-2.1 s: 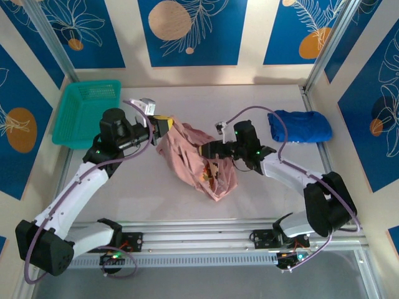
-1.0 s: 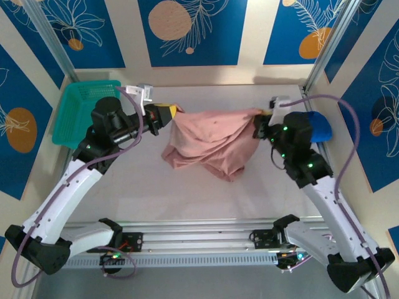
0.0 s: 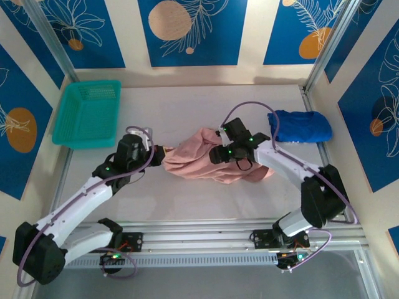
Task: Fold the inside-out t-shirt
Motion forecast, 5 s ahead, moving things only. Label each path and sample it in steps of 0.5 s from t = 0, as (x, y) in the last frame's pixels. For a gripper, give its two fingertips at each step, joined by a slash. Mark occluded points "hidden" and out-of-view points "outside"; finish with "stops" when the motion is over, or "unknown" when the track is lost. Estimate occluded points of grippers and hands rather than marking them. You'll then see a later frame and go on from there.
robot's left gripper: (163, 148)/(163, 148) (160, 149)/(160, 149) (154, 157)/(166, 158) (179, 156)/(188, 161) (184, 146)/(184, 146) (181, 124)/(181, 124) (186, 128)/(186, 128) (186, 129)/(186, 129) (171, 125)/(171, 125) (170, 135)/(181, 139) (196, 147)/(201, 150)
robot's right gripper: (217, 153)/(229, 151) (223, 142)/(226, 141) (223, 138)/(223, 138) (222, 139)/(222, 139) (230, 136)/(230, 136) (247, 133)/(251, 133) (209, 148)/(222, 139) (201, 146)/(210, 139) (208, 137)/(208, 137) (213, 135)/(213, 135) (214, 135)/(214, 135)

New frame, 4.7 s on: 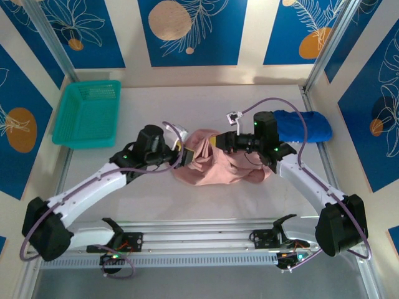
robot's left gripper: (185, 144)/(194, 150) (201, 147)/(201, 147) (198, 134)/(198, 134) (195, 129)/(195, 129) (195, 130)/(195, 130) (195, 130)/(195, 130) (191, 128)/(191, 128) (178, 126)/(178, 126) (182, 133)/(188, 137) (204, 144)/(205, 145) (203, 135)/(208, 139)
robot's right gripper: (213, 135)/(214, 135) (215, 135)/(215, 135) (218, 126)/(221, 126) (224, 134)/(233, 131) (205, 147)/(207, 145) (202, 140)/(207, 138) (205, 135)/(205, 135) (216, 127)/(217, 127) (215, 124)/(215, 124) stops

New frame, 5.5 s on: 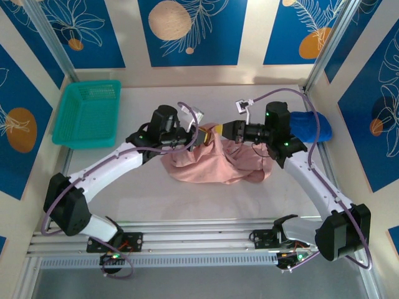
robot's left gripper: (207, 132)/(207, 132) (199, 126)/(199, 126) (196, 126)/(196, 126) (196, 126)/(196, 126) (191, 124)/(191, 124) (185, 125)/(185, 125) (202, 136)/(210, 145) (207, 128)/(215, 135) (204, 127)/(204, 127) (195, 126)/(195, 126) (191, 127)/(191, 127)
robot's right gripper: (219, 123)/(219, 123) (220, 116)/(222, 116) (218, 136)/(225, 134) (209, 135)/(216, 133) (221, 126)/(221, 126) (226, 122)/(227, 122) (225, 124)/(225, 124) (225, 124)/(225, 124) (234, 124)/(234, 124) (232, 119)/(232, 120) (242, 122)/(242, 122)

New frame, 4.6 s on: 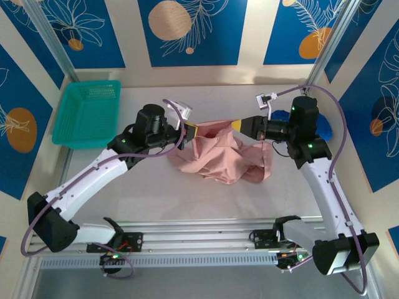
pink t-shirt: (223, 154) (221, 155) (218, 156) (221, 164) stops
robot's left gripper: (195, 125)/(195, 125) (191, 129)/(191, 129) (187, 131)/(187, 131) (185, 150)/(187, 151) (190, 151)/(198, 157) (195, 151)/(203, 160) (198, 152)/(198, 152) (196, 142)/(196, 142) (196, 142)/(196, 142) (195, 143)/(195, 143) (188, 140)/(188, 140)
robot's right gripper: (235, 118)/(235, 118) (241, 122)/(241, 122) (234, 126)/(235, 126) (224, 143)/(224, 143) (221, 146)/(221, 146) (221, 146)/(221, 146) (223, 146)/(223, 146) (222, 150)/(223, 150) (220, 154)/(225, 153) (214, 159)/(222, 156) (227, 153)/(227, 153)

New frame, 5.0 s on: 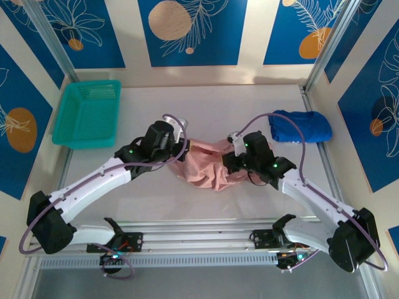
pink t-shirt: (219, 164) (219, 163) (219, 164) (218, 169) (218, 169) (218, 169) (218, 169) (218, 169) (211, 134) (199, 145) (199, 145)
robot's left gripper: (188, 140)/(188, 140) (179, 151)/(179, 151) (181, 184)/(185, 185) (175, 188)/(185, 191) (178, 184)/(190, 186) (186, 181)/(196, 183) (166, 156)/(181, 155) (180, 153)/(185, 153) (176, 113)/(176, 113) (153, 162)/(164, 162) (173, 160)/(186, 163)
robot's right gripper: (227, 153)/(228, 153) (232, 151)/(233, 151) (233, 181)/(238, 181) (238, 188)/(247, 189) (226, 173)/(238, 173) (229, 163)/(242, 164) (231, 140)/(244, 143) (232, 144)/(234, 144) (237, 94)/(237, 94) (229, 163)/(238, 162) (221, 152)/(232, 152)

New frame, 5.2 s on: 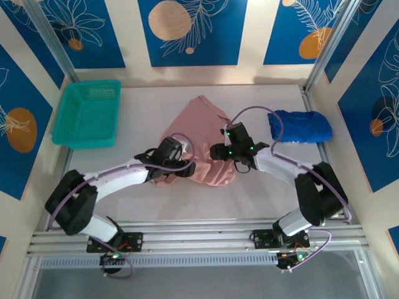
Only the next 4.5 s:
pink t-shirt: (199, 145) (200, 145) (205, 148) (209, 155) stops
robot's left gripper: (180, 162)/(193, 165) (182, 167)/(183, 167) (174, 155)/(174, 155) (190, 189)/(194, 192) (177, 162)/(187, 167) (179, 162)/(187, 167) (184, 146)/(184, 146) (184, 143)/(184, 143) stops
robot's right gripper: (217, 148)/(228, 148) (211, 145)/(214, 144) (240, 120)/(240, 120) (239, 145)/(246, 145) (218, 155)/(228, 153) (216, 160)/(226, 158) (220, 153)/(231, 151) (202, 155)/(213, 148) (204, 165)/(211, 161) (205, 162)/(215, 158)

